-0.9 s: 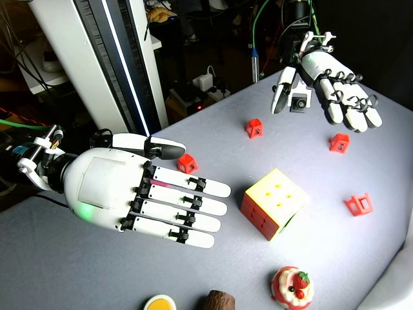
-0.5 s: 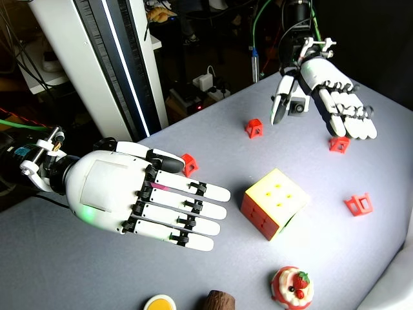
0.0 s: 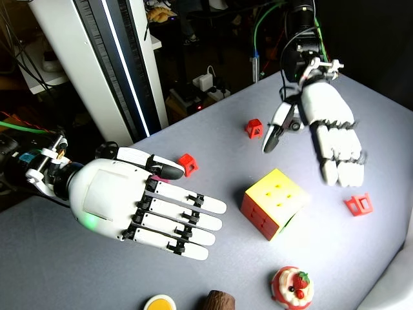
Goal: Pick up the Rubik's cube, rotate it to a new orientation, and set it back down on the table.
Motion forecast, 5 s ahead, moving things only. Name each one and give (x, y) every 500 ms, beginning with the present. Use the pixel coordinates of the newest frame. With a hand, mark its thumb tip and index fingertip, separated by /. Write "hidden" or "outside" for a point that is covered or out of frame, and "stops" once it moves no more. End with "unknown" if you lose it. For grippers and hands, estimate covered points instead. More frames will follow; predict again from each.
Rubik's cube: (274, 204) (274, 204) (274, 204) (274, 204) (275, 203) (275, 192) (274, 179) (270, 163) (268, 152) (266, 149) (264, 147)
left robot hand: (183, 172)/(225, 208) (183, 176)/(223, 215) (183, 179)/(221, 219) (182, 180)/(220, 220) (181, 180)/(219, 219) (185, 183)/(226, 221) (189, 186)/(233, 223) (199, 191)/(245, 227) (214, 179)/(264, 210) (222, 161)/(277, 180) (222, 152)/(279, 163)
right robot hand: (265, 152)/(331, 184) (255, 165)/(314, 211) (256, 176)/(312, 226) (253, 180)/(310, 231) (254, 183)/(297, 226) (253, 170)/(293, 212) (252, 155)/(290, 197) (250, 136)/(285, 175) (249, 123)/(284, 156) (248, 120)/(285, 150) (244, 120)/(282, 149)

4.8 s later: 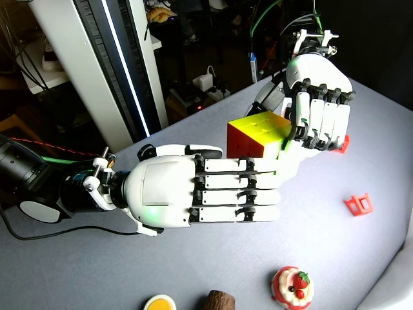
Rubik's cube: (264, 149) (264, 146) (263, 143) (262, 139) (264, 139) (273, 144) (278, 148) (277, 162) (275, 179) (282, 180) (289, 182)
left robot hand: (222, 153)/(279, 165) (221, 150)/(278, 160) (221, 149)/(277, 158) (220, 153)/(274, 164) (216, 145)/(270, 153) (205, 120)/(256, 118) (196, 113)/(243, 118) (193, 107)/(243, 113) (195, 114)/(249, 122) (195, 116)/(249, 125) (195, 119)/(249, 129)
right robot hand: (246, 119)/(283, 149) (243, 121)/(280, 149) (240, 121)/(278, 148) (239, 117)/(276, 144) (242, 115)/(279, 145) (248, 117)/(288, 152) (247, 127)/(289, 154) (252, 138)/(289, 164) (255, 153)/(285, 188) (258, 142)/(306, 173) (260, 130)/(326, 159)

